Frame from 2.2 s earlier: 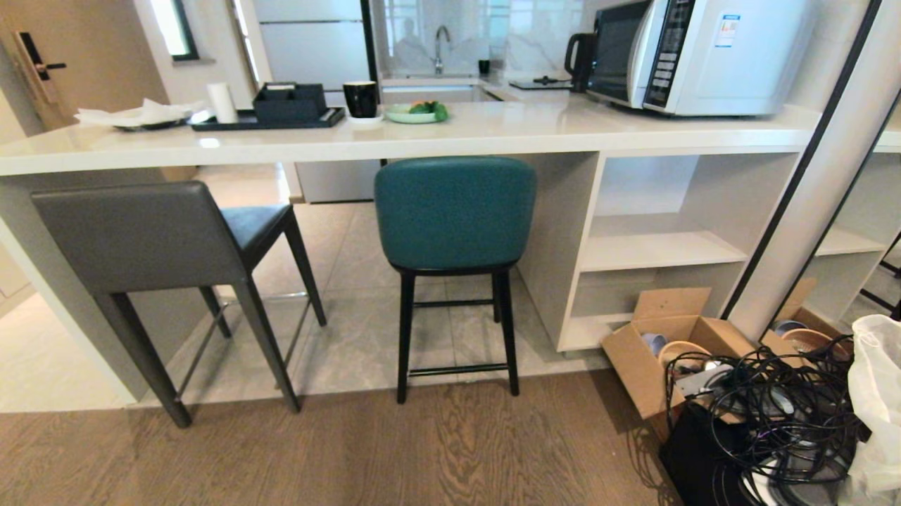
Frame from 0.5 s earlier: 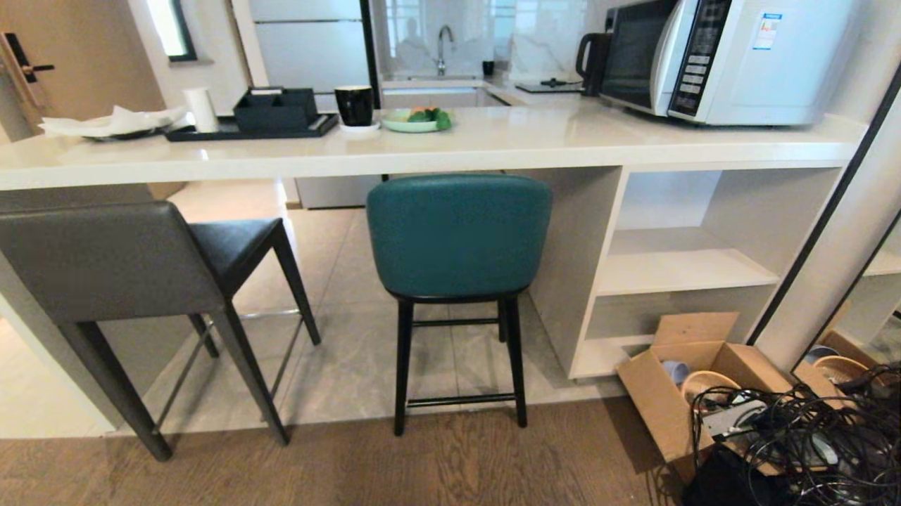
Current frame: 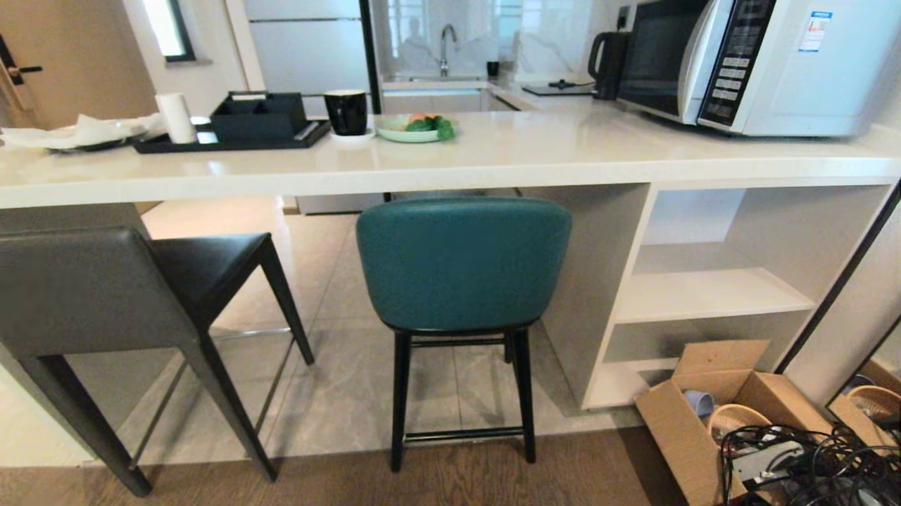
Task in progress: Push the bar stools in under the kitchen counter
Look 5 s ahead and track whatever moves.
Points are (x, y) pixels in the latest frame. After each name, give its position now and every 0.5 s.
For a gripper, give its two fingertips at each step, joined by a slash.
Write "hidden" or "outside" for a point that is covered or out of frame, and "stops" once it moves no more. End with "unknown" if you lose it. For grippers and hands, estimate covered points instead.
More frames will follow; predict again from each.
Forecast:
teal bar stool: (462, 311) (466, 345) (470, 368) (473, 389) stops
robot's left gripper: outside outside outside outside outside (24, 500)/(27, 501) (151, 404)/(154, 405) (224, 355)/(226, 355) (280, 336)/(282, 336) (305, 345)/(306, 345) (317, 327)/(319, 327)
robot's right gripper: outside outside outside outside outside outside (806, 406)/(808, 406) (727, 351)/(729, 351) (681, 335)/(682, 334) (639, 335)/(641, 335) (619, 320)/(620, 320)

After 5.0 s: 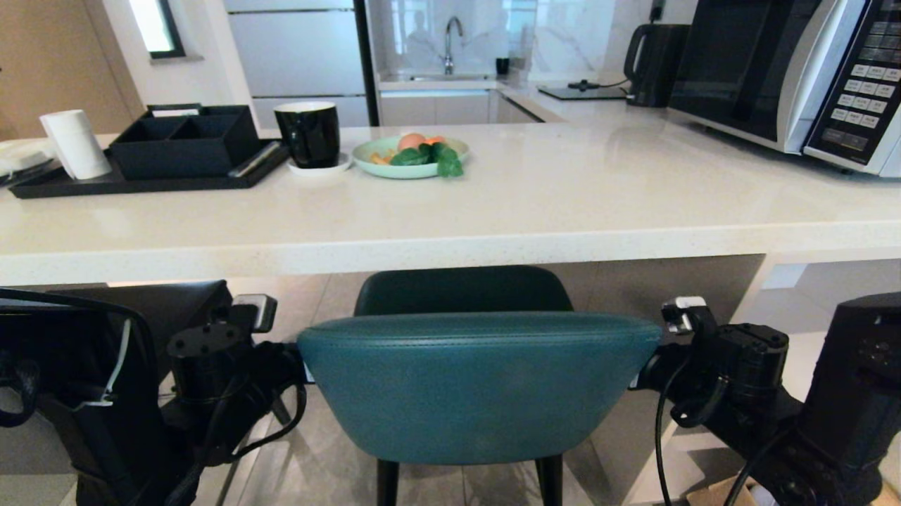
robot's left gripper: (317, 327)/(319, 327) (319, 301)/(320, 301) (335, 300)/(337, 300) (337, 318)/(339, 318) (338, 324)/(340, 324) (343, 326)/(344, 325) (344, 324)/(346, 324) (347, 311)/(349, 311) (350, 299)/(352, 299) (369, 295)/(370, 295) (367, 316)/(369, 316)
robot's right gripper: (619, 320)/(620, 320) (611, 296)/(612, 296) (599, 277)/(600, 277) (600, 293)/(601, 293) (601, 293)/(602, 293) (600, 291)/(601, 291) (599, 291)/(600, 291) (597, 294)/(598, 293) (594, 301)/(595, 301) (601, 285)/(602, 285) (593, 286)/(594, 286)

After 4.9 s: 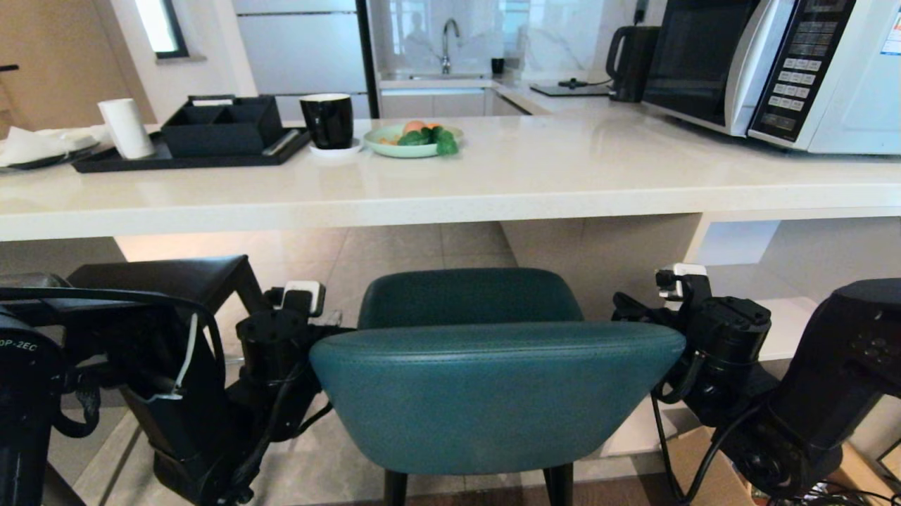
robot's left gripper: (369, 313)/(370, 313) (361, 320)/(362, 320) (356, 323)/(358, 323) (355, 326)/(357, 326) (358, 326)/(360, 326) (356, 303)/(357, 303) (357, 288)/(359, 288) (360, 302)/(362, 302) (348, 303)/(350, 303) (343, 299)/(345, 299) (347, 320)/(349, 320)
robot's right gripper: (594, 285)/(595, 285) (595, 296)/(596, 296) (592, 304)/(594, 304) (588, 301)/(589, 301) (586, 304)/(587, 304) (582, 302)/(583, 302) (582, 290)/(584, 290) (587, 277)/(588, 277) (594, 279)/(595, 279) (600, 292)/(601, 292) (606, 314)/(607, 314)

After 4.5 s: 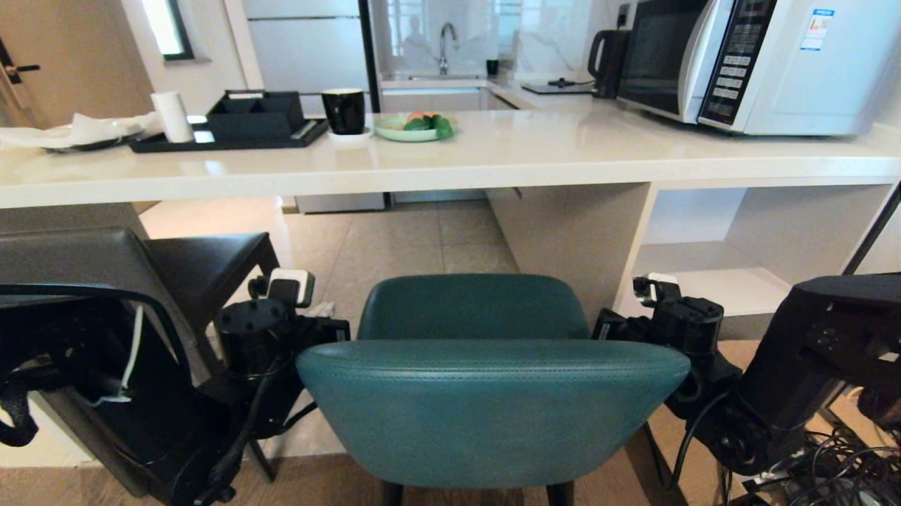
teal bar stool: (486, 399) (482, 403) (477, 407) (473, 411) (469, 414) (464, 417) (463, 418) (472, 419) (475, 416) (476, 404) (476, 400)
robot's left gripper: (343, 300)/(345, 300) (347, 321)/(349, 321) (346, 327)/(348, 327) (352, 343)/(354, 343) (344, 336)/(346, 336) (342, 341)/(344, 341) (342, 366)/(344, 366) (350, 361)/(352, 361) (349, 359)/(351, 359) (353, 353)/(355, 353) (354, 347)/(356, 347)
robot's right gripper: (601, 294)/(602, 294) (605, 316)/(606, 316) (591, 329)/(592, 329) (583, 318)/(584, 318) (582, 331)/(583, 331) (580, 335)/(581, 335) (577, 330)/(578, 329) (591, 340)/(592, 340) (586, 330)/(587, 330) stops

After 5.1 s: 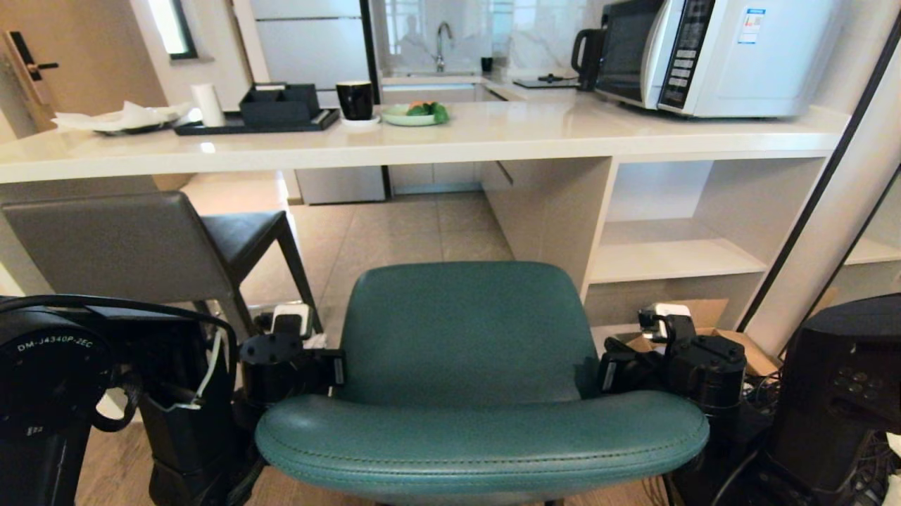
robot's left gripper: (354, 344)/(355, 344) (350, 333)/(352, 333) (352, 331)/(354, 331) (349, 334)/(351, 335) (332, 308)/(334, 308) (306, 297)/(308, 296) (263, 268)/(265, 268) (201, 241)/(204, 240) outside/(3, 254) outside outside
robot's right gripper: (582, 326)/(583, 326) (584, 331)/(585, 331) (581, 306)/(582, 306) (576, 307)/(578, 307) (582, 304)/(583, 304) (591, 283)/(592, 283) (651, 251)/(652, 251) (740, 212)/(741, 212) outside outside outside

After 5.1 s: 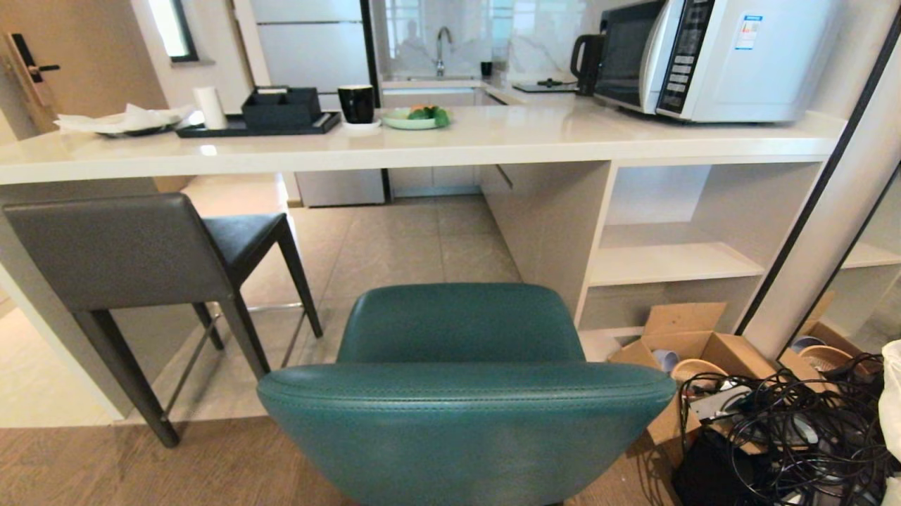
teal bar stool: (465, 412) (465, 412) (464, 403) (464, 394) (470, 387) (531, 387) (603, 388) (662, 386) (701, 384) (731, 381) (753, 379)

